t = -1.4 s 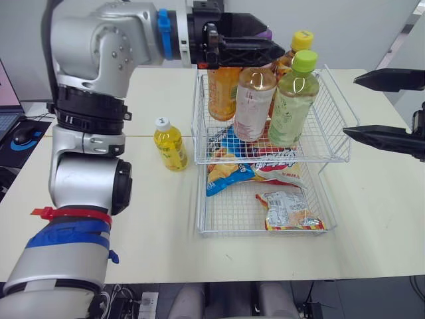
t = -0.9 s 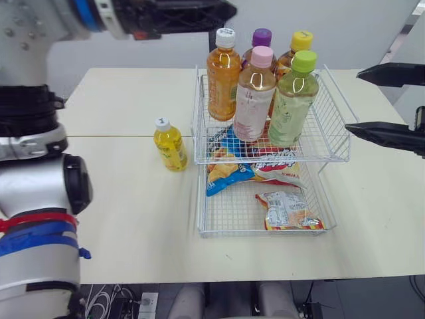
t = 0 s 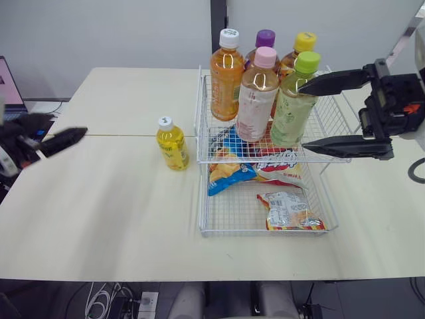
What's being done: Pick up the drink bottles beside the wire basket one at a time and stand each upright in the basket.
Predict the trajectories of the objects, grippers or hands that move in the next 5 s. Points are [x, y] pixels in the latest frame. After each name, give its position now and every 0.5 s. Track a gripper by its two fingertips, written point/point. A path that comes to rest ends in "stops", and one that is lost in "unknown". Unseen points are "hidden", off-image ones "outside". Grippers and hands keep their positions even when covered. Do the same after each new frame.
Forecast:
yellow drink bottle with white cap: [173, 144] [177, 144] [177, 144] [177, 144] [176, 145] [149, 72] [166, 37] [190, 47] [213, 65] [224, 89] [225, 96]
left gripper: [87, 130]/[54, 116] [161, 132]/[131, 122] [184, 118]/[152, 112] [182, 120]/[163, 118] [179, 121]/[163, 119] [148, 30]/[130, 20] outside outside [236, 22]/[224, 9] [244, 50]/[230, 36] [244, 62]/[230, 47]
right gripper: [301, 145]/[297, 90] [296, 150]/[292, 96] [296, 150]/[292, 95] [299, 147]/[296, 92] [303, 146]/[301, 91] [312, 139]/[312, 86] [316, 137]/[319, 84] [318, 136]/[322, 84] [320, 135]/[324, 84] [319, 138]/[323, 87] [337, 128]/[346, 79]

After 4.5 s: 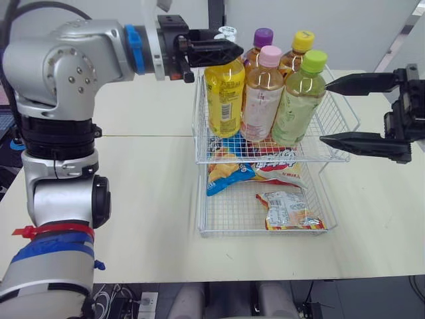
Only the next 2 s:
left gripper: [244, 50]/[230, 36] [244, 62]/[230, 47] [218, 22]/[197, 1] [133, 85]/[101, 65] [114, 134]/[80, 119]
right gripper: [319, 138]/[323, 87] [337, 128]/[346, 79] [344, 120]/[355, 72] [369, 115]/[393, 78] [378, 137]/[405, 113]

